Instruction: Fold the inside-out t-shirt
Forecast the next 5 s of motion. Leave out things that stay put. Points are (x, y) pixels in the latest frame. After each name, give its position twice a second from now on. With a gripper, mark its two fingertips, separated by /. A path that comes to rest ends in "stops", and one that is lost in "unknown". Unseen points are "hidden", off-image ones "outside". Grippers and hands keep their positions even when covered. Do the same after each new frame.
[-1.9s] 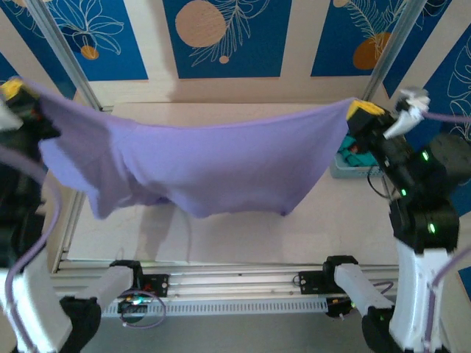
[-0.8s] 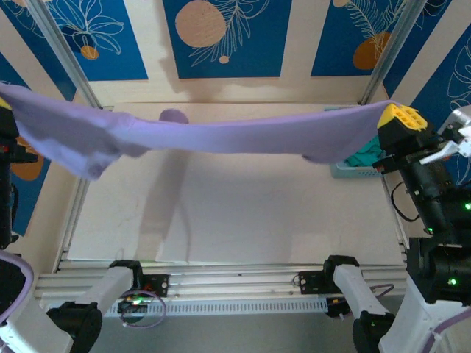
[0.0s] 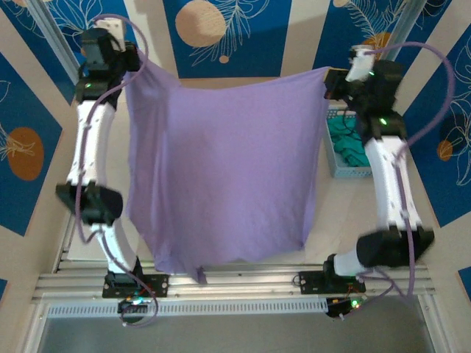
purple t-shirt: (217, 171) (215, 177) (214, 183) (216, 177) (219, 169) (217, 169) (216, 168) stops
robot's left gripper: (126, 45)/(126, 45) (144, 88)/(164, 85) (156, 175)/(172, 167) (167, 183)/(183, 174) (171, 164)/(186, 155) (220, 178)/(235, 184) (272, 199)/(278, 210) (257, 192)/(257, 192) (255, 196)/(255, 196) stops
robot's right gripper: (329, 71)/(329, 71) (297, 105)/(306, 106) (289, 192)/(299, 194) (282, 188)/(290, 190) (291, 172)/(300, 174) (305, 199)/(312, 201) (300, 188)/(300, 188) (285, 169)/(287, 170) (278, 180)/(287, 181) (279, 177)/(281, 177) (279, 175)/(287, 175)

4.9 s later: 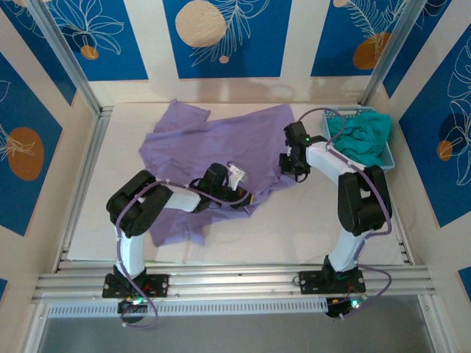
purple t-shirt: (213, 166) (213, 166) (212, 166) (211, 166) (212, 166) (213, 165) (214, 161) (215, 156) (215, 161) (213, 168) (212, 175)
robot's left gripper: (253, 197)/(253, 197) (254, 197)/(254, 197) (252, 192)/(252, 192) (256, 183)/(256, 184) (191, 205)/(205, 205) (153, 242)/(171, 238) (163, 237)/(163, 237) (105, 154)/(105, 154) (84, 46)/(84, 46) (148, 88)/(164, 87) (147, 145)/(166, 136)
robot's right gripper: (285, 170)/(290, 170) (275, 179)/(278, 179) (281, 162)/(281, 162) (285, 158)/(286, 158) (301, 158)/(302, 159) (299, 158)/(299, 158) (299, 158)/(299, 159) (349, 138)/(350, 138) (362, 89)/(362, 89) (299, 91)/(307, 92) (295, 167)/(307, 170)

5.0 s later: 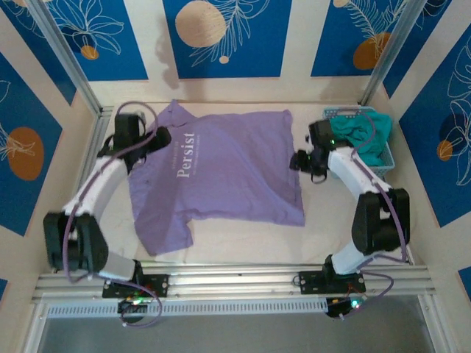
purple t-shirt: (212, 175) (212, 175) (214, 176) (215, 176) (213, 178) (212, 179) (212, 178) (213, 178) (214, 177) (216, 171) (219, 165)
robot's left gripper: (147, 143)/(166, 135) (141, 211)/(160, 200) (136, 229)/(156, 216) (145, 246)/(162, 236) (151, 252)/(157, 249) (152, 250)/(153, 250) (152, 250)/(153, 250) (153, 249)/(153, 249) (158, 227)/(158, 227) (99, 127)/(99, 127) (101, 71)/(101, 71)
robot's right gripper: (294, 166)/(307, 169) (293, 214)/(305, 218) (302, 215)/(303, 216) (302, 199)/(311, 204) (301, 212)/(312, 218) (299, 215)/(310, 220) (296, 222)/(308, 227) (299, 223)/(307, 226) (303, 208)/(304, 208) (331, 127)/(331, 127) (353, 97)/(354, 97)

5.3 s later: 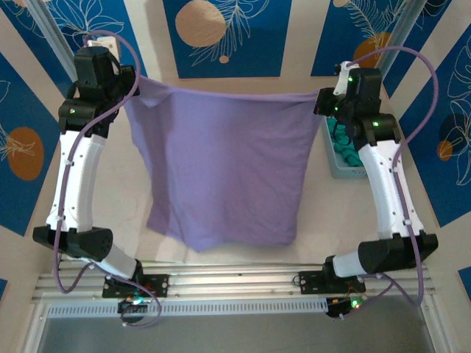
purple t-shirt: (220, 161) (208, 162) (197, 163) (224, 187) (220, 174) (218, 171) (217, 171) (217, 171) (217, 171) (219, 162) (220, 153)
robot's left gripper: (121, 71)/(121, 71) (61, 75)/(61, 75) (23, 77)/(23, 77) (141, 77)/(141, 77) (163, 110)/(180, 108) (159, 159)/(178, 151) (154, 226)/(175, 219) (163, 254)/(176, 250) (165, 253)/(165, 253) (157, 215)/(157, 215) (150, 175)/(150, 175)
robot's right gripper: (323, 93)/(324, 93) (356, 93)/(356, 93) (391, 106)/(392, 106) (318, 90)/(319, 90) (286, 124)/(296, 125) (312, 179)/(324, 184) (312, 197)/(314, 198) (311, 190)/(311, 190) (312, 192)/(313, 192) (317, 189)/(317, 189) (312, 167)/(313, 167)

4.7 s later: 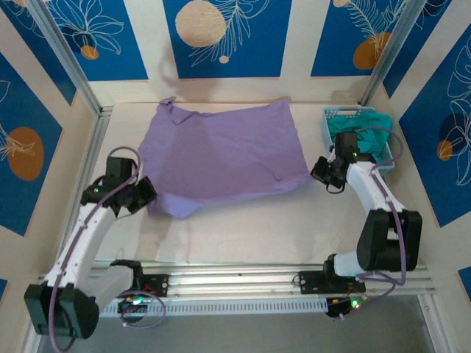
purple t-shirt: (221, 157) (219, 151) (222, 149) (222, 149) (227, 153) (231, 157) stops
robot's left gripper: (153, 195)/(153, 195) (149, 169)/(149, 169) (146, 155)/(155, 147) (159, 184)/(170, 176) (158, 195)/(169, 187) (162, 187)/(169, 181) (161, 191)/(167, 185) (160, 191)/(165, 184) (157, 188)/(165, 179) (155, 155)/(164, 148) (167, 154)/(176, 149)
robot's right gripper: (316, 176)/(317, 176) (310, 160)/(310, 160) (301, 143)/(310, 147) (286, 165)/(295, 166) (303, 187)/(313, 187) (206, 189)/(214, 181) (188, 192)/(193, 185) (197, 165)/(197, 164) (223, 147)/(234, 148) (216, 158)/(226, 159) (204, 155)/(212, 159)

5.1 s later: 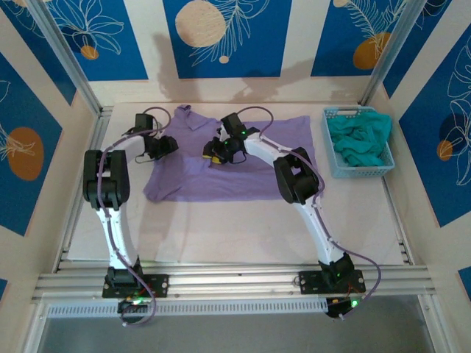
purple t-shirt: (233, 159) (233, 158) (233, 158) (233, 158) (234, 158) (234, 157) (233, 159) (229, 167) (226, 184) stops
robot's left gripper: (168, 153)/(176, 148) (170, 150)/(173, 149) (166, 152)/(169, 151) (158, 147)/(168, 142) (193, 151)/(203, 147) (192, 152)/(203, 147) (168, 185)/(178, 178) (162, 205)/(172, 198) (148, 196)/(161, 186) (153, 143)/(167, 135) (161, 136)/(175, 130)
robot's right gripper: (204, 155)/(210, 159) (205, 149)/(206, 150) (209, 151)/(210, 152) (215, 149)/(223, 152) (237, 155)/(245, 158) (267, 160)/(281, 163) (296, 175)/(310, 181) (295, 191)/(307, 199) (297, 179)/(311, 186) (294, 133)/(308, 138) (301, 133)/(304, 133)

